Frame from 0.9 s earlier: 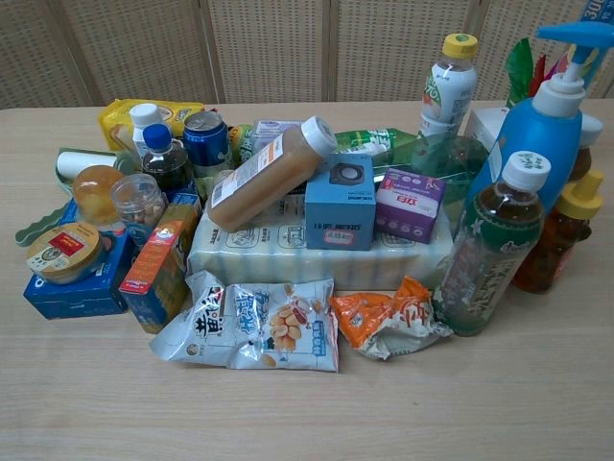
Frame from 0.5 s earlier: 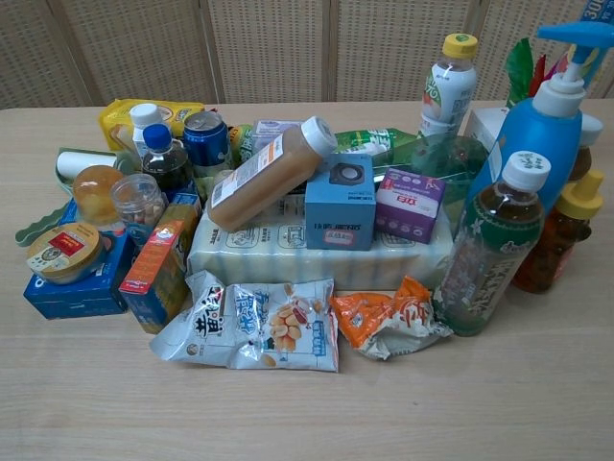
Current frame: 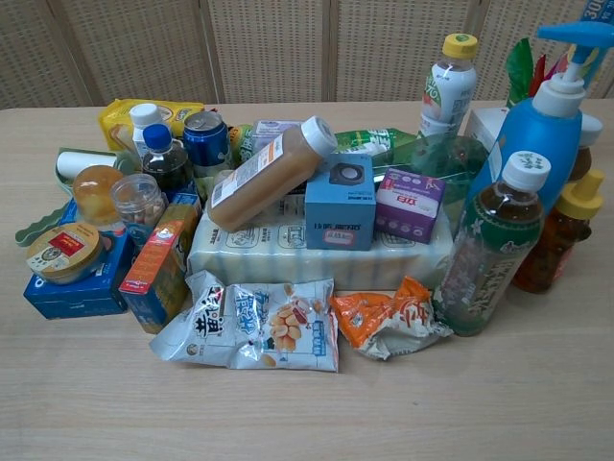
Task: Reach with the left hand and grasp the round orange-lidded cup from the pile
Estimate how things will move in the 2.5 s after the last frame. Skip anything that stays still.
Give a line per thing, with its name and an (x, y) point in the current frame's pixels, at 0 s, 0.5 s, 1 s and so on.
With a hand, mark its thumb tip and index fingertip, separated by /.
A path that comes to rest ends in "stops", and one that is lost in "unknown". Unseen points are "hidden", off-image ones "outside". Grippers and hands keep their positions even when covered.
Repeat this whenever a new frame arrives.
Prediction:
round orange-lidded cup: (66, 254) (66, 254) (66, 254) (66, 255) (59, 259) (43, 256)
left robot hand: outside outside (40, 282)/(63, 195) (63, 295)/(85, 216) (60, 290)/(79, 228) (43, 289)/(66, 227)

